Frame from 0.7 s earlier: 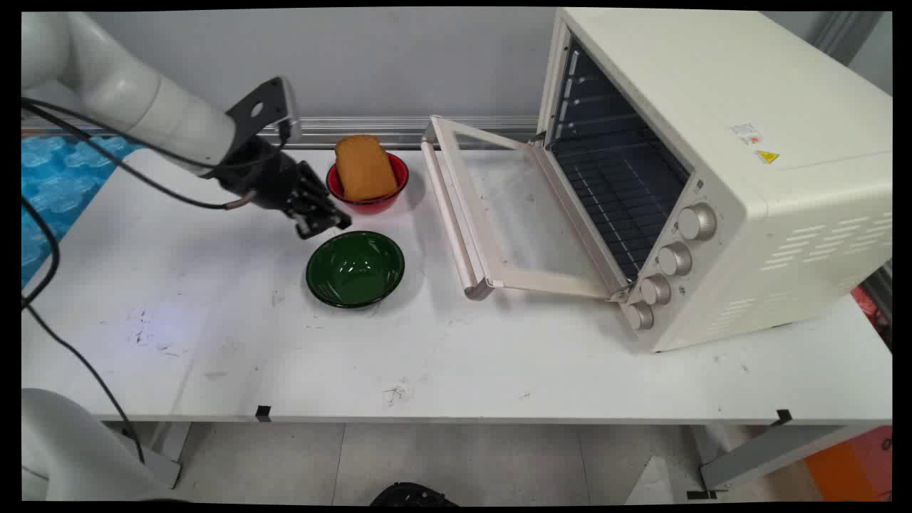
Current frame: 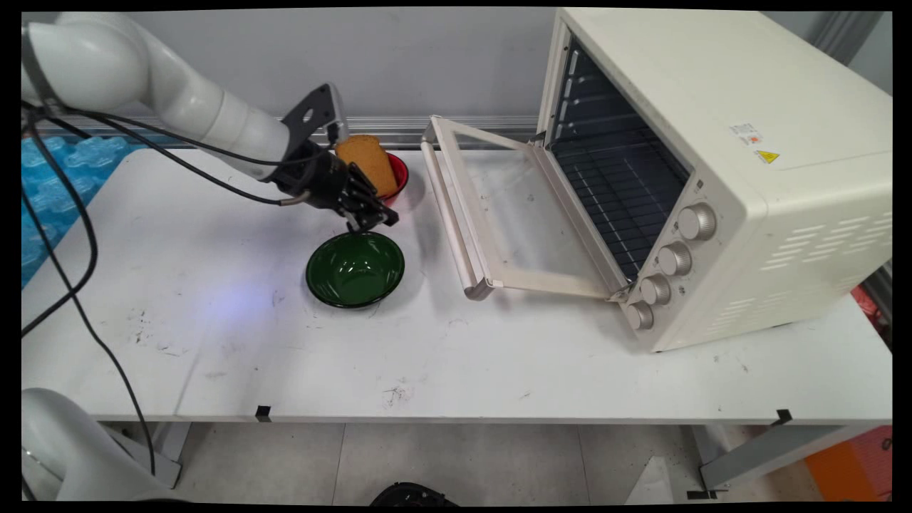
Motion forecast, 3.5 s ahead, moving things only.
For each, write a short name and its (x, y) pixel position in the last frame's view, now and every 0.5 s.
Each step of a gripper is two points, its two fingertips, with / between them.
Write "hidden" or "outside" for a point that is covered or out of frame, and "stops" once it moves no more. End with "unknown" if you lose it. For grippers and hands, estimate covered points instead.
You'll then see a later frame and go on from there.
oven door with glass window: (519, 211) (519, 211) (519, 211) (519, 211) (520, 208) (521, 205) (530, 196) (544, 187)
robot gripper: (390, 224)/(396, 217) (405, 224)/(410, 217) (419, 225)/(424, 218) (432, 225)/(438, 218) (441, 217)/(446, 211) (450, 210)/(454, 204) (468, 192)/(472, 186) (492, 171)/(497, 165)

